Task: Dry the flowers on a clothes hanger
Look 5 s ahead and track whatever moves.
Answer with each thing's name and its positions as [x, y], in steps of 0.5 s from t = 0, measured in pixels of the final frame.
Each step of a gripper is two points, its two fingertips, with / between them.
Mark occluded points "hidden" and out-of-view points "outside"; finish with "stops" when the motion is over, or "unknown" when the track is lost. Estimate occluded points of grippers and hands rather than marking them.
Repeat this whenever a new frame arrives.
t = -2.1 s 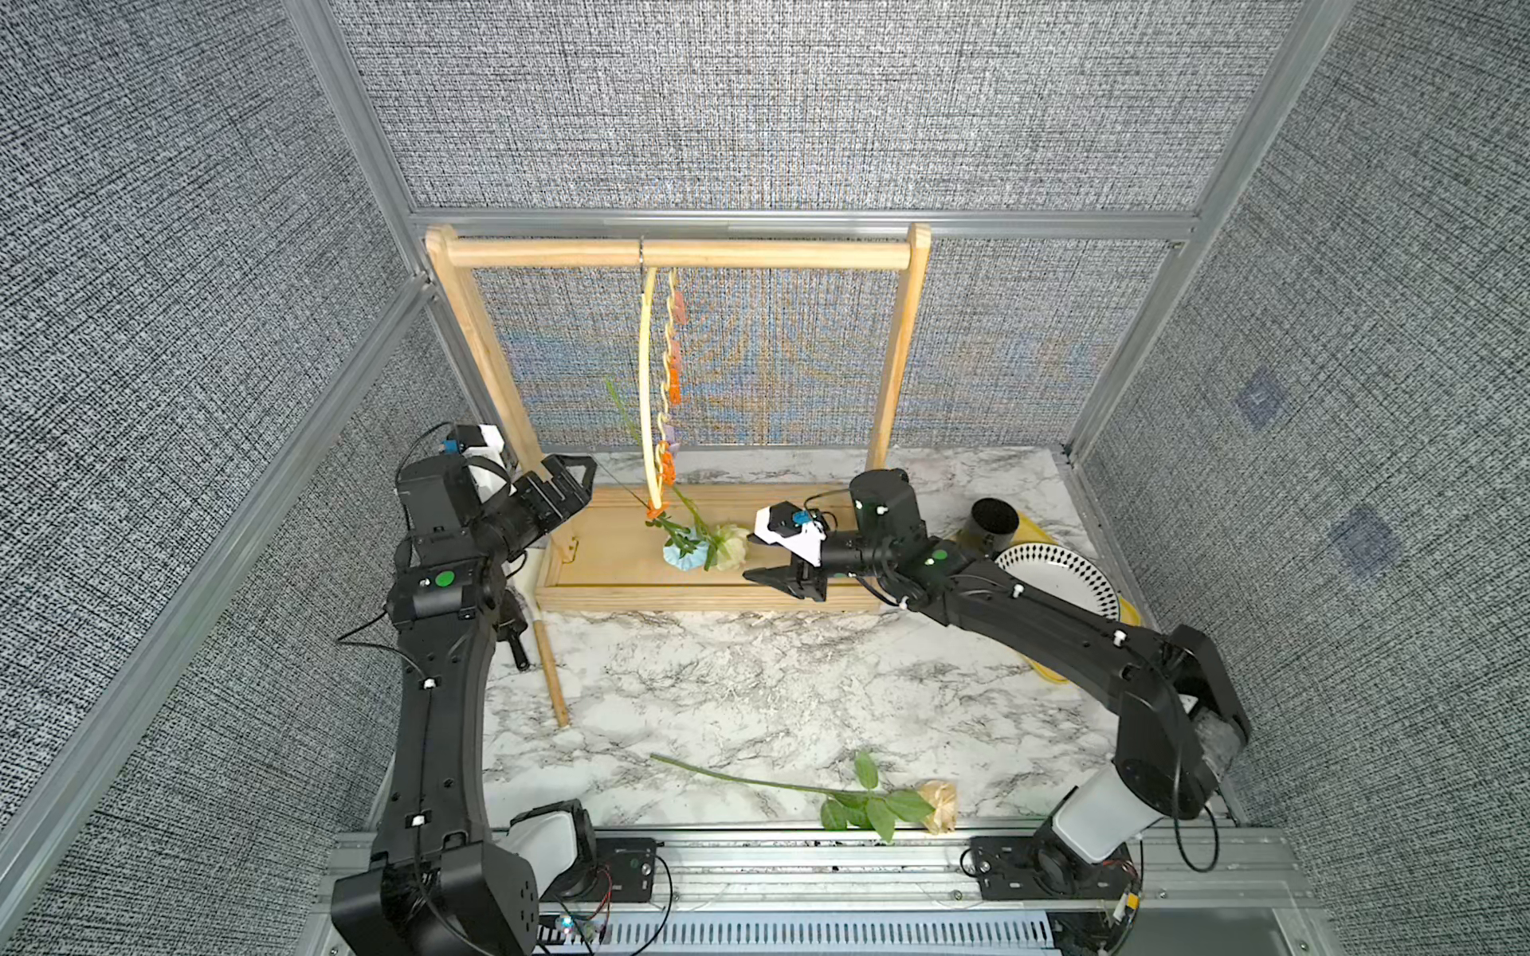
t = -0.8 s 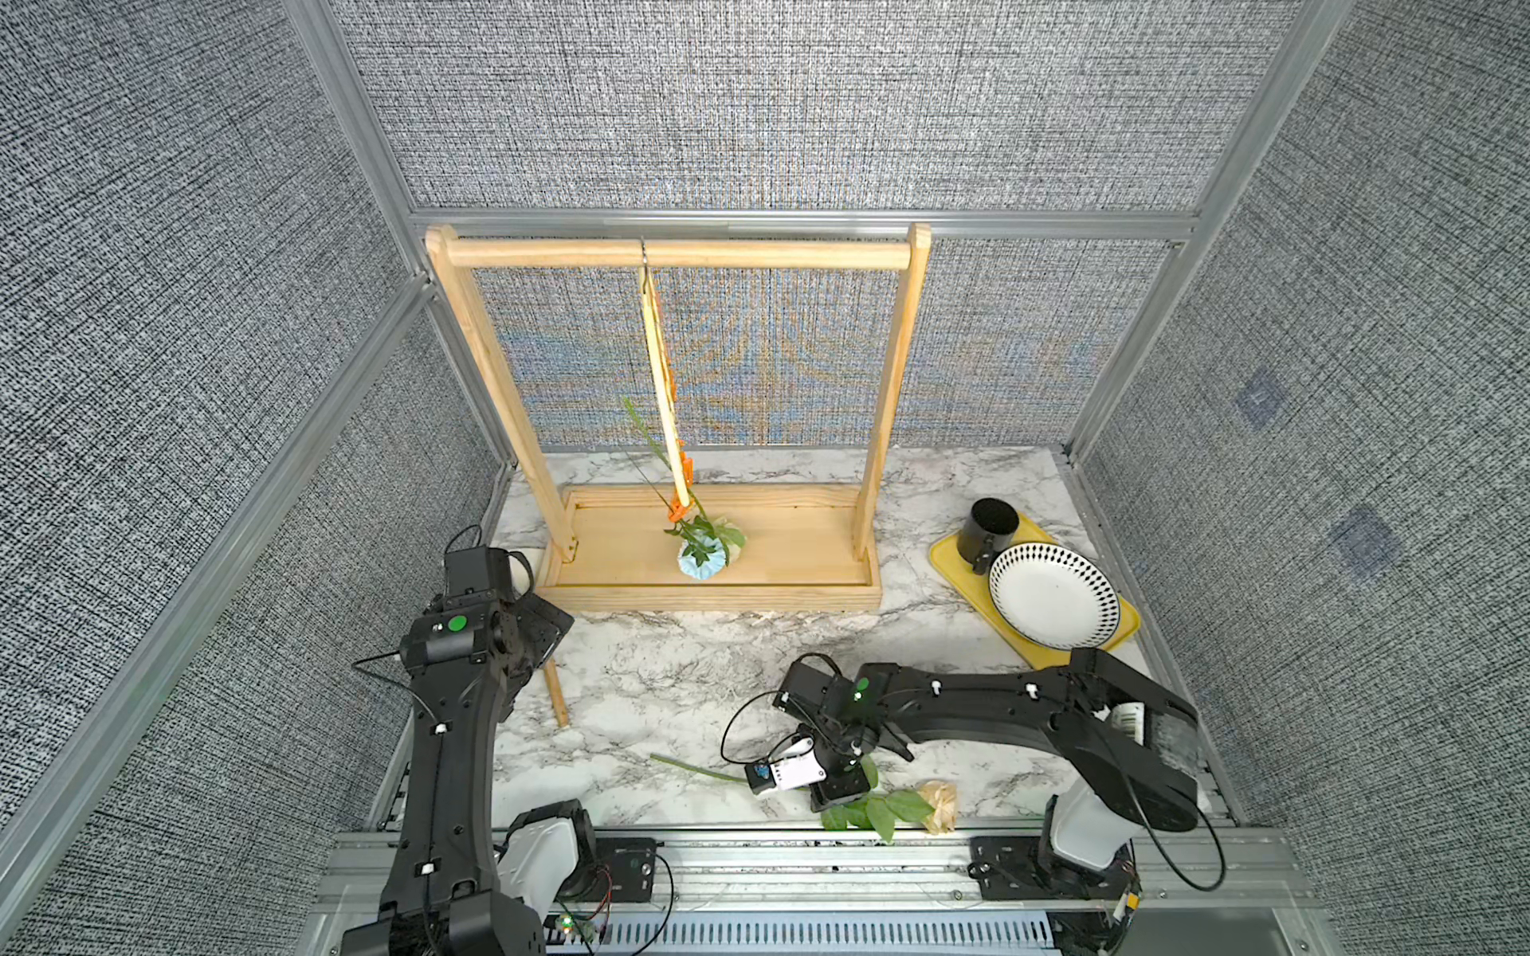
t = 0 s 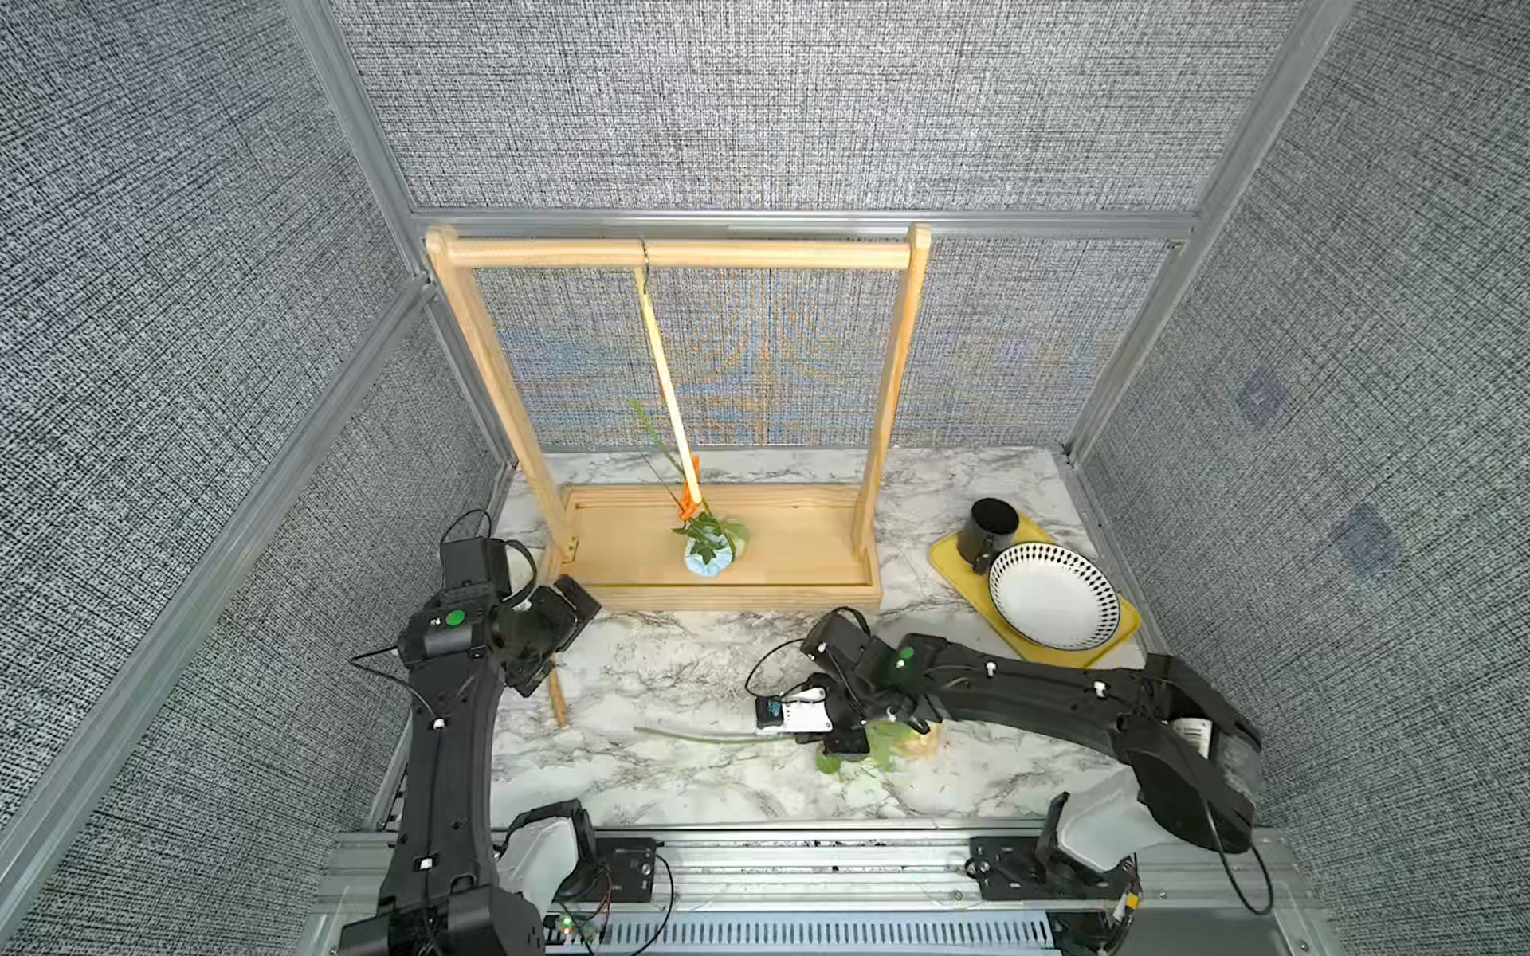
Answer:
peach rose with long stem: [827, 741] [812, 671] [795, 614] [767, 601] [750, 598] [745, 592] [744, 591] [712, 595] [645, 609] [586, 560] [567, 483]
robot's left gripper: [553, 660]/[598, 606] [591, 588]/[632, 554] [663, 554]/[689, 567] [701, 549]/[720, 573] [719, 546]/[732, 562] [721, 547]/[731, 560] [724, 551]/[729, 557] [700, 556]/[703, 559] [642, 589]/[646, 592] [566, 527]/[572, 527] [550, 453]/[555, 452]
robot's right gripper: [800, 741]/[800, 738] [803, 666]/[804, 663] [797, 614]/[798, 610] [757, 617]/[758, 613] [739, 600]/[740, 596] [734, 594]/[734, 591] [734, 590]/[734, 587] [749, 596]/[753, 562] [774, 545]/[787, 509] [746, 483]/[764, 452] [722, 433]/[735, 409]

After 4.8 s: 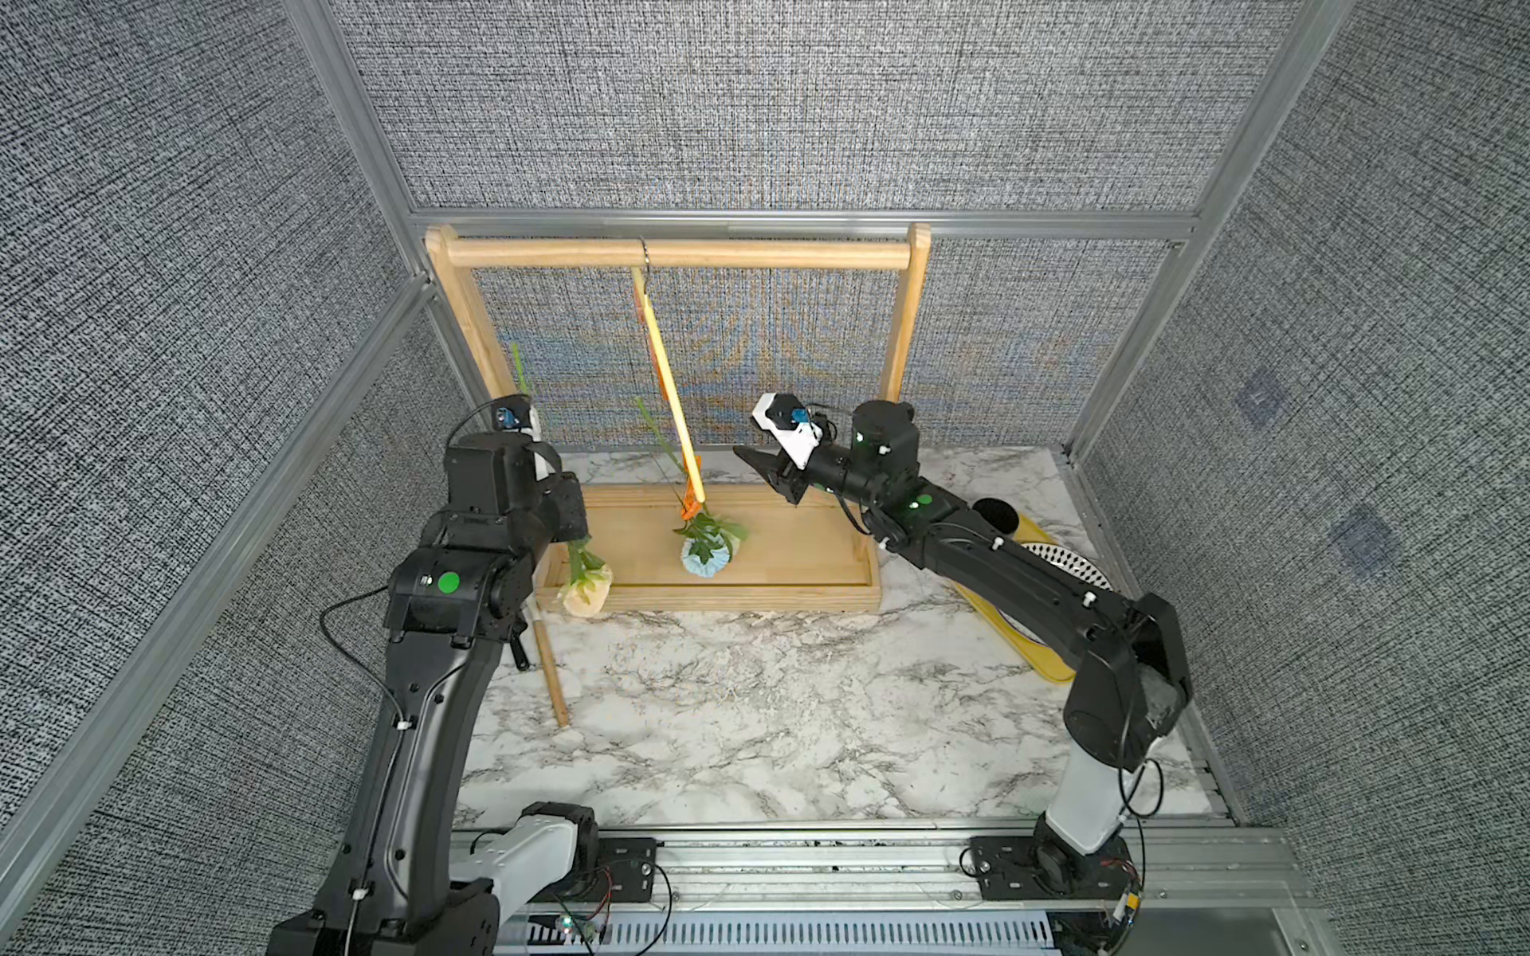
peach rose with long stem: [559, 516] [573, 458] [581, 437] [591, 444] [606, 431] [621, 440] [630, 440] [639, 443] stops
blue flower with stem: [691, 526] [690, 526] [686, 526] [663, 535] [636, 526] [636, 526] [650, 530] [656, 532] [657, 535] [656, 527] [649, 521]
pale cream flower with stem: [712, 519] [712, 519] [710, 519] [692, 535] [670, 526] [674, 533] [684, 533] [687, 530] [691, 535] [687, 530] [682, 522]
robot's left gripper: [548, 485]/[554, 484] [574, 433]/[578, 432] [570, 413]/[574, 412] [572, 421]/[576, 420] [589, 408]/[593, 407] [599, 401]/[603, 400] [599, 397]/[602, 396] [612, 402]/[614, 401] stops
robot's right gripper: [735, 448]/[751, 422] [704, 434]/[714, 407] [682, 454]/[688, 424] [662, 456]/[669, 424] [657, 441]/[664, 420] [648, 444]/[656, 422] [649, 433]/[654, 419] [651, 442]/[660, 420] [664, 448]/[673, 421] stops

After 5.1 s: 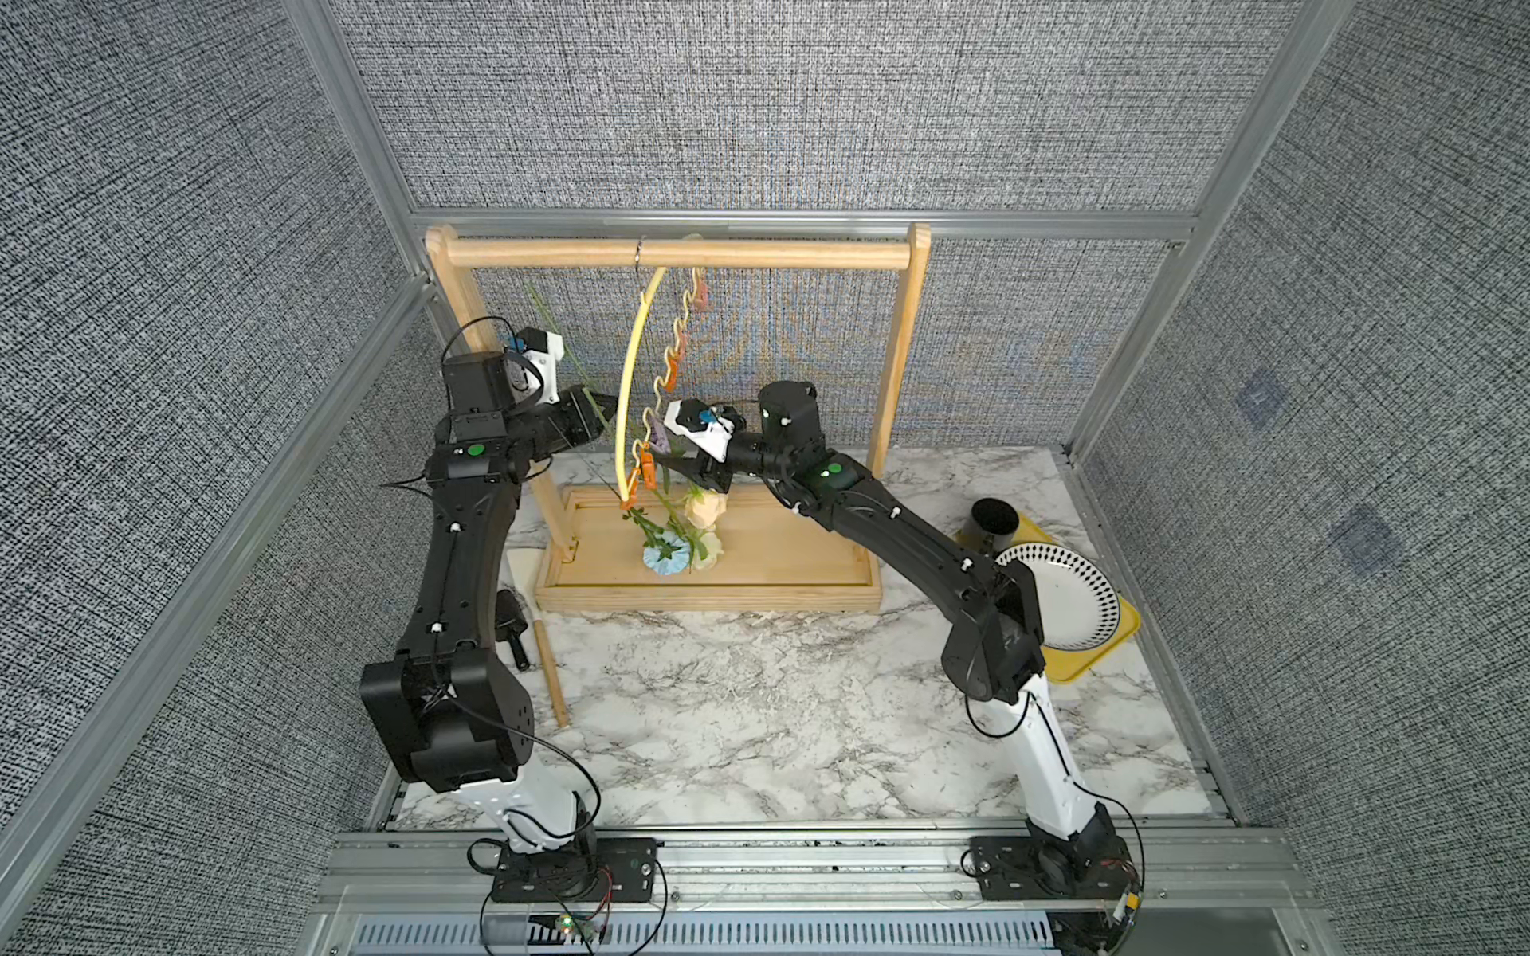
peach rose with long stem: [643, 447] [648, 447] [648, 447] [650, 444] [650, 442] [650, 442] [651, 442] [653, 442] [665, 440] [677, 442] [679, 447]
robot's left gripper: [614, 402]/[617, 401] [617, 403]/[620, 402] [618, 405]/[620, 403] [618, 404]/[620, 403] [618, 401]/[620, 399] [618, 401]/[621, 400] [619, 401]/[622, 400] [620, 401]/[622, 400] [633, 404]/[635, 403] [646, 407]/[648, 406] [651, 407]/[653, 406]

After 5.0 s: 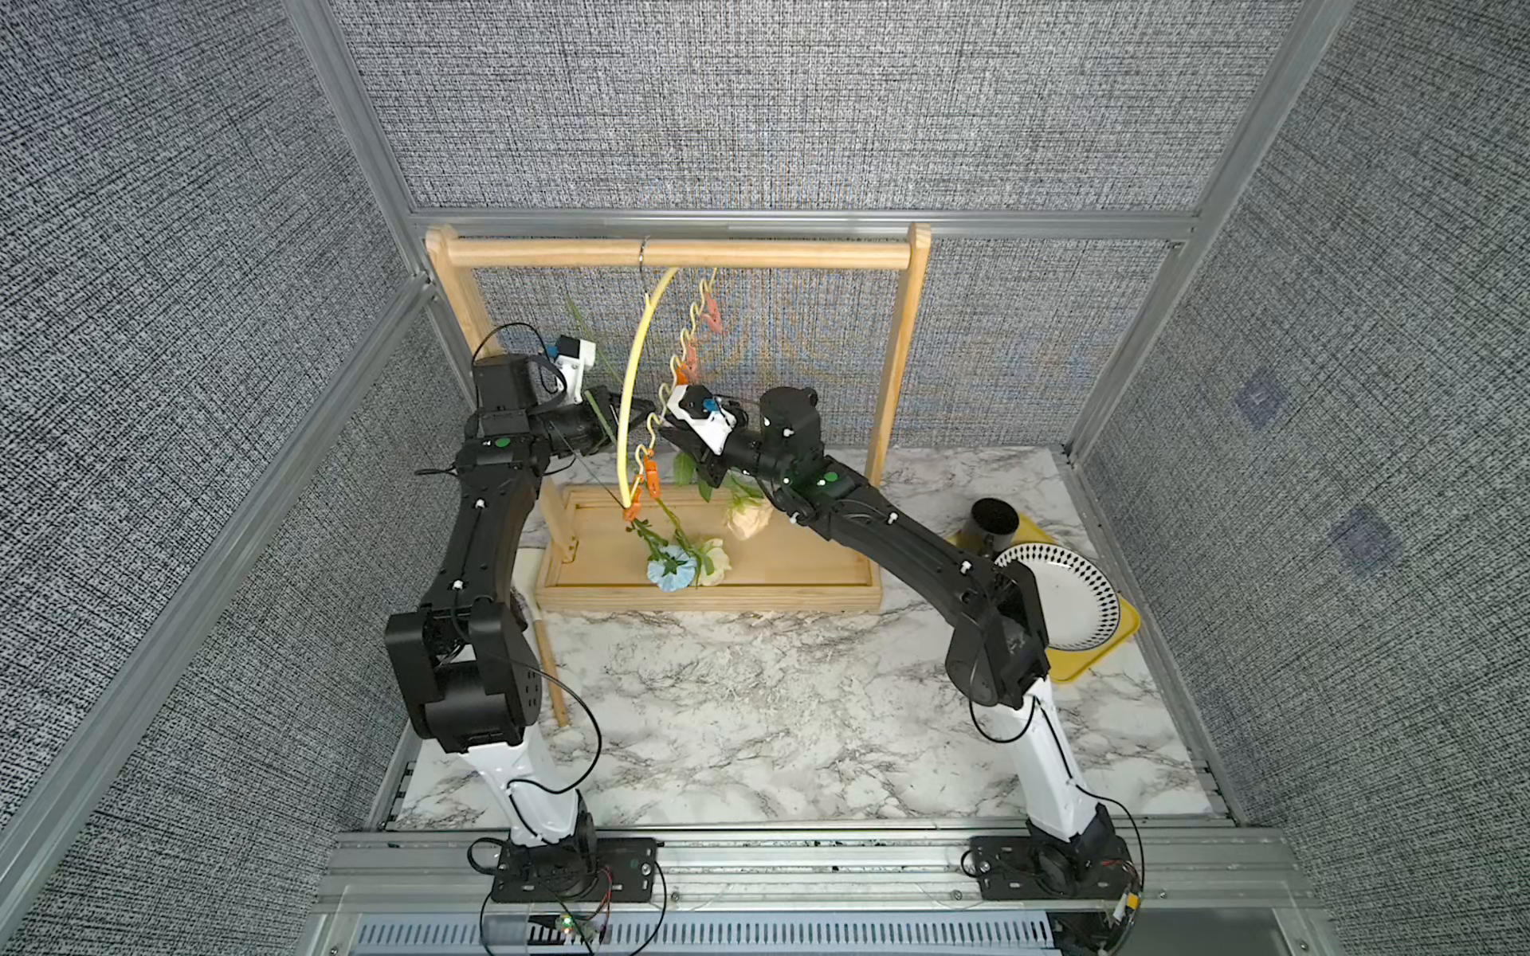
robot's left gripper: [651, 407]/[653, 406] [651, 408]/[653, 406] [651, 411]/[652, 410] [649, 410]/[651, 409] [645, 412]/[653, 405] [622, 418]/[647, 400] [597, 430]/[632, 409] [579, 459]/[618, 439] [533, 514]/[585, 489] [531, 590]/[587, 561] [583, 567]/[640, 569]
robot's right gripper: [662, 428]/[667, 419] [661, 430]/[668, 417] [661, 433]/[672, 412] [666, 443]/[683, 412] [682, 448]/[700, 415] [701, 451]/[719, 418] [734, 464]/[755, 430] [755, 494]/[781, 455] [818, 553]/[864, 501] [958, 576]/[1027, 569] [989, 599]/[1054, 606]

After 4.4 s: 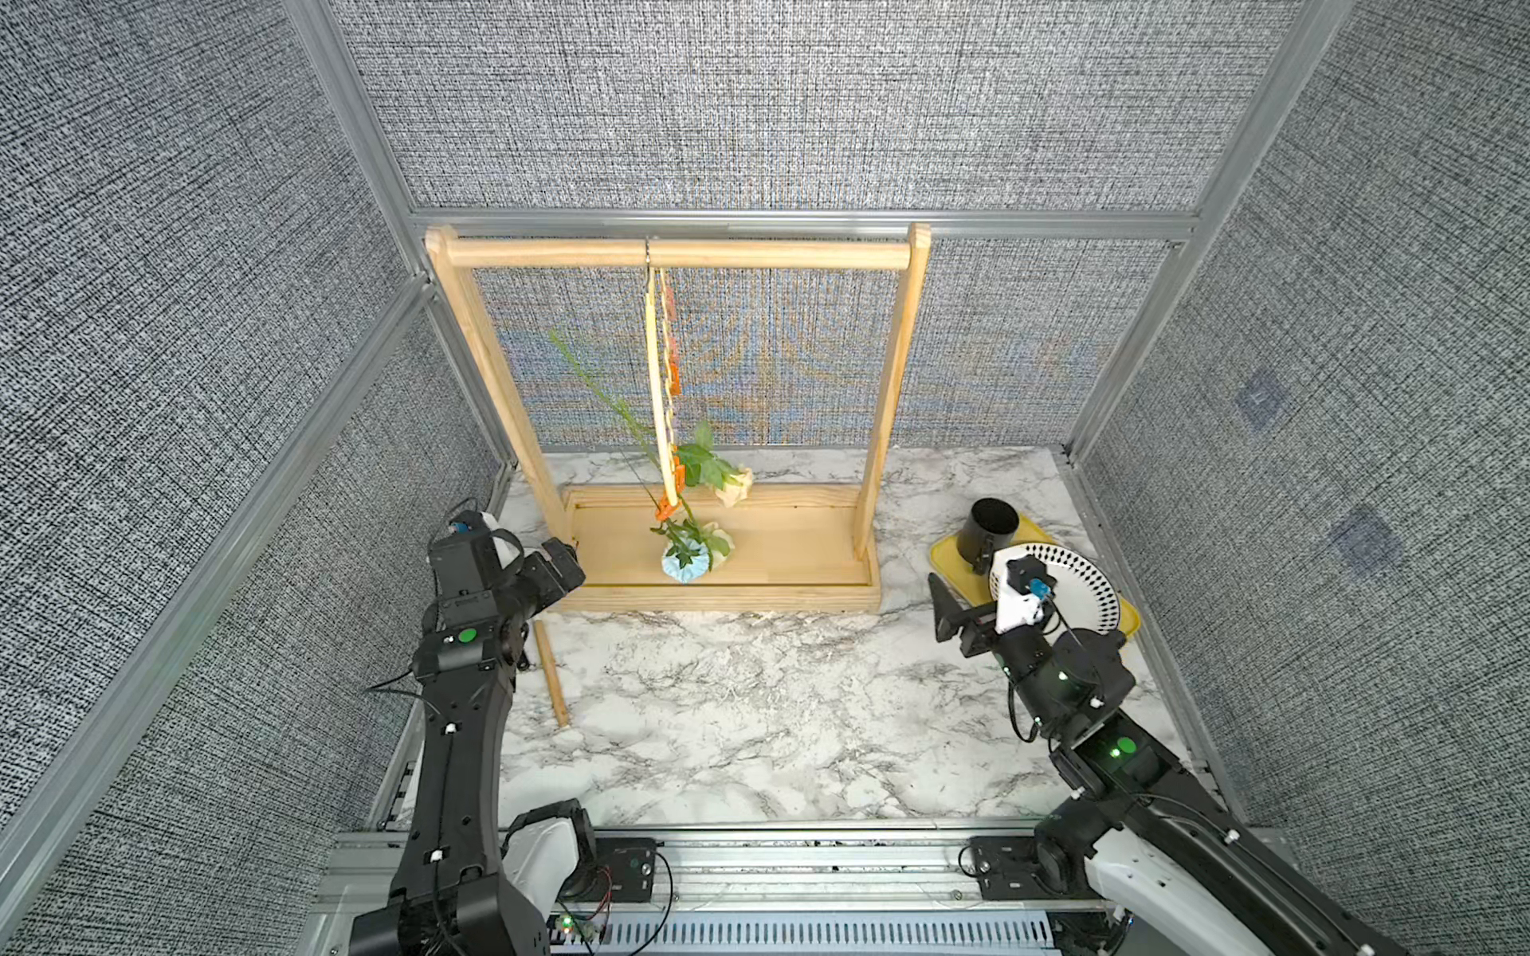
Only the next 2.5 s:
robot's left gripper: [517, 585]/[572, 550] [579, 565]/[636, 564] [588, 587]/[644, 591] [581, 573]/[638, 576] stops
robot's right gripper: [930, 575]/[996, 556] [990, 595]/[1057, 602] [973, 590]/[1035, 591] [974, 577]/[1035, 578] stops

